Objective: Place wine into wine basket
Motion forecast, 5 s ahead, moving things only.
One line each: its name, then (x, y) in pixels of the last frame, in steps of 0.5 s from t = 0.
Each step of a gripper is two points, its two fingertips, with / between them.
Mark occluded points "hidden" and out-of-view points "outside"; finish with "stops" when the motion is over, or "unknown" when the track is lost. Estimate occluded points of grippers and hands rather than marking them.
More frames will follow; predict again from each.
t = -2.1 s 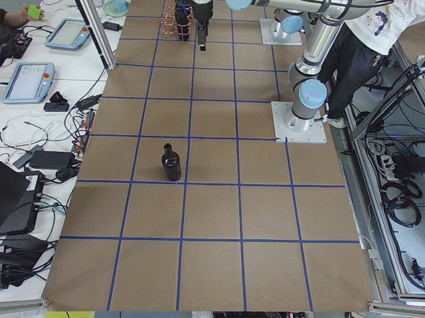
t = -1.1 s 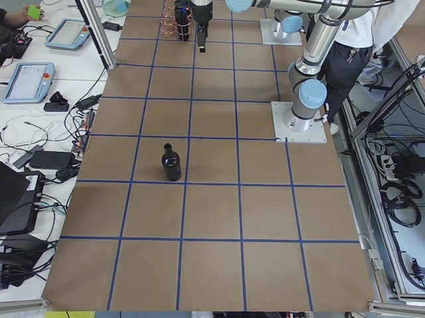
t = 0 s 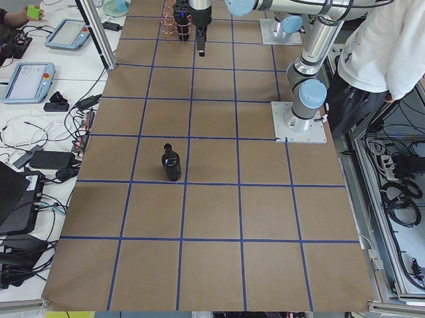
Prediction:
dark wine bottle: (171, 164) (171, 164) (171, 164) (171, 164) (171, 164) (171, 164) (171, 164) (171, 164) (171, 163) (170, 156) (166, 124)
robot's left gripper: (202, 57)/(203, 43) (201, 71)/(199, 56) (189, 108)/(187, 91) (174, 138)/(174, 119) (163, 155)/(165, 135) (163, 160)/(165, 141) (166, 161)/(167, 146) (168, 160)/(169, 148) (171, 158)/(171, 151) (168, 148)/(169, 141) (162, 114)/(162, 107)

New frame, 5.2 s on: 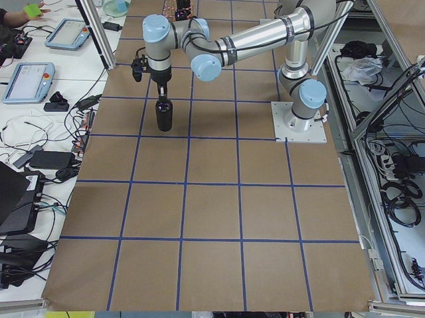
dark wine bottle: (164, 112) (174, 96) (189, 85) (207, 77) (214, 78) (219, 79) (221, 79) stops
robot's left gripper: (164, 103)/(164, 97) (180, 79)/(179, 74) (198, 66)/(197, 62) (211, 67)/(210, 63) (217, 69)/(216, 64) (219, 69)/(218, 64) (221, 69)/(220, 65) (220, 69)/(218, 60) (217, 60)/(214, 47) (200, 65)/(197, 50) (193, 80)/(189, 65)
robot's right gripper: outside outside outside outside outside outside outside outside outside outside (198, 5)/outside

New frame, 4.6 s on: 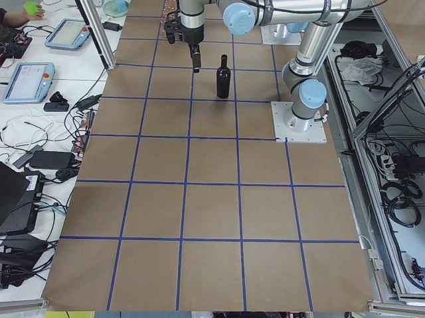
dark wine bottle: (223, 79) (224, 79) (224, 79) (224, 79) (224, 79) (224, 79) (223, 74) (221, 60) (218, 47) (217, 22) (214, 3)
robot's left gripper: (198, 69)/(195, 55) (194, 83)/(189, 68) (198, 84)/(193, 70) (201, 81)/(196, 66) stops
robot's right gripper: outside (198, 11)/(202, 2) (205, 46)/(209, 35) (214, 63)/(216, 50) (222, 68)/(222, 55) (225, 69)/(225, 59) (225, 69)/(226, 62) (227, 66)/(227, 61) (220, 42)/(220, 38) (221, 3)/outside outside

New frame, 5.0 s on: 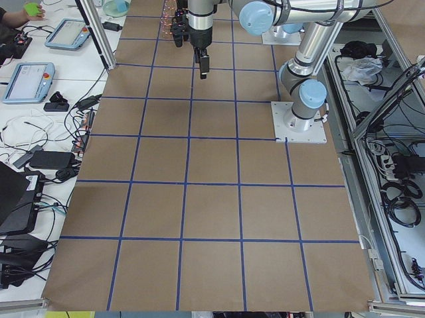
robot's left gripper: (203, 79)/(198, 64) (200, 69)/(197, 55) (199, 57)/(199, 43) (200, 54)/(200, 40) (200, 51)/(201, 38) stops

